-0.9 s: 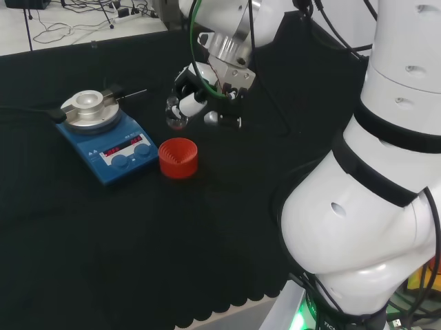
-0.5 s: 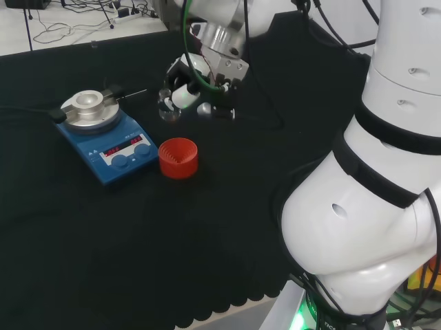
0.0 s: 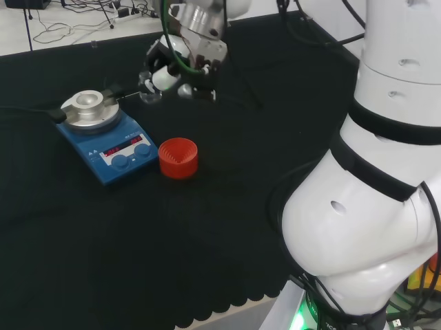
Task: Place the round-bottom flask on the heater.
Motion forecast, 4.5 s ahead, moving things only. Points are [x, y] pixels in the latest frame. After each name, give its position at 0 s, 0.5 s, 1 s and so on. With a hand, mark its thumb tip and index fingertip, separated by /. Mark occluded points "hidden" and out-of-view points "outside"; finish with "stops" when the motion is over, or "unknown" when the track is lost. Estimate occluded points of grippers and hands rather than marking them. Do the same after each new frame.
clear glass round-bottom flask: [150, 88] [125, 76] [113, 78] [100, 81] [91, 85] [87, 88] [86, 92] stops
five-fingered robot hand: [145, 87]/[150, 73] [119, 74]/[124, 60] [107, 76]/[112, 63] [94, 79]/[99, 65] [85, 82]/[90, 69] [82, 85]/[85, 71] [80, 87]/[84, 73] [79, 86]/[81, 72] stops

